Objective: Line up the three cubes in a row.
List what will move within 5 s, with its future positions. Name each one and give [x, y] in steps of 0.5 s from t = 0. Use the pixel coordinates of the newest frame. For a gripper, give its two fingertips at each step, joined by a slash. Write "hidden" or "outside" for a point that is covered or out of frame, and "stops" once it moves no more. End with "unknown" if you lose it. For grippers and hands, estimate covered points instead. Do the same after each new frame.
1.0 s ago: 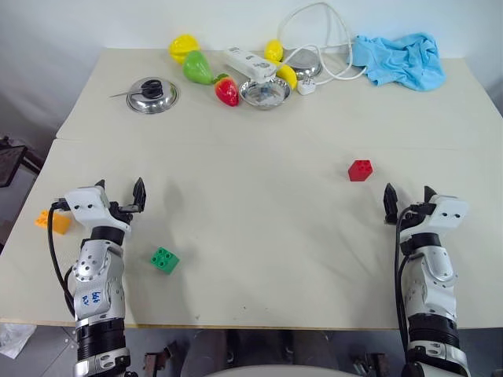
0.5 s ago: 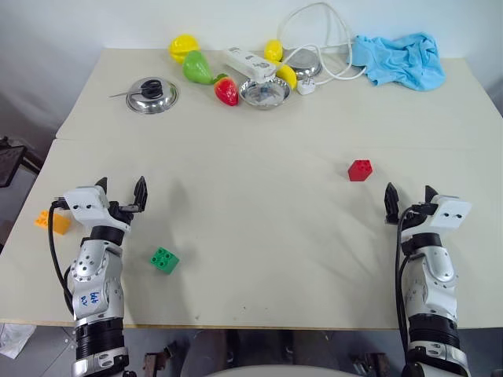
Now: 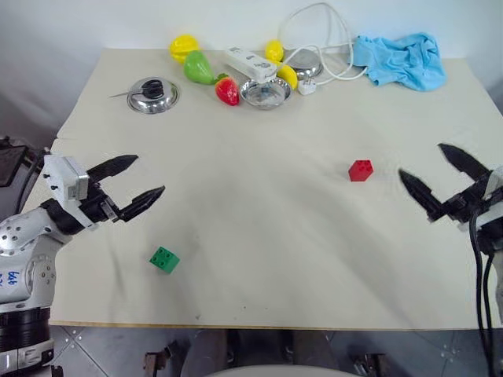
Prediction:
red toy brick: [360, 170] [360, 170] [355, 168] [355, 167] [332, 163] [310, 199] [308, 207] [312, 209] stops
orange toy brick: hidden [53, 221] hidden [46, 226] [42, 228] [42, 228] [45, 226] stops
left gripper: [138, 156]/[165, 186] [181, 182]/[194, 218] [184, 181]/[198, 218] [189, 179]/[203, 217] [183, 183]/[200, 220] [177, 186]/[194, 223] [118, 223]/[147, 247] [24, 282]/[71, 284] [92, 265]/[132, 275] [143, 248]/[176, 265] [153, 242]/[179, 262]
right gripper: [398, 169]/[438, 144] [398, 244]/[431, 221] [374, 204]/[404, 189] [345, 171]/[367, 164] [325, 165]/[339, 155] [306, 207]/[308, 189] [307, 226]/[305, 197] [314, 247]/[310, 200] [317, 246]/[315, 200] stops

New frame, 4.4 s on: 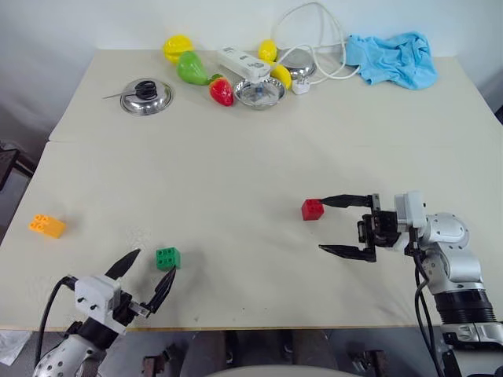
green toy brick: [168, 258] [169, 255] [171, 252] [182, 240] [226, 205] [244, 207] [254, 208] [262, 209] stops
orange toy brick: [47, 225] [48, 225] [48, 225] [50, 224] [55, 220] [49, 224] [44, 228] [53, 221] [49, 224] [42, 229] [83, 228]
left gripper: [141, 249]/[176, 265] [151, 243]/[178, 263] [161, 237]/[180, 260] [181, 229]/[192, 248] [223, 198]/[232, 217] [236, 189]/[242, 216] [184, 186]/[199, 220] [5, 286]/[53, 278] [0, 253]/[44, 247] [27, 229]/[63, 225] [75, 224]/[97, 229]
right gripper: [318, 246]/[318, 201] [316, 246]/[317, 201] [313, 246]/[316, 202] [319, 246]/[325, 202] [349, 236]/[364, 199] [351, 243]/[367, 206] [329, 239]/[340, 197] [307, 247]/[308, 198] [303, 247]/[303, 200] [301, 246]/[304, 200] [312, 245]/[318, 199]

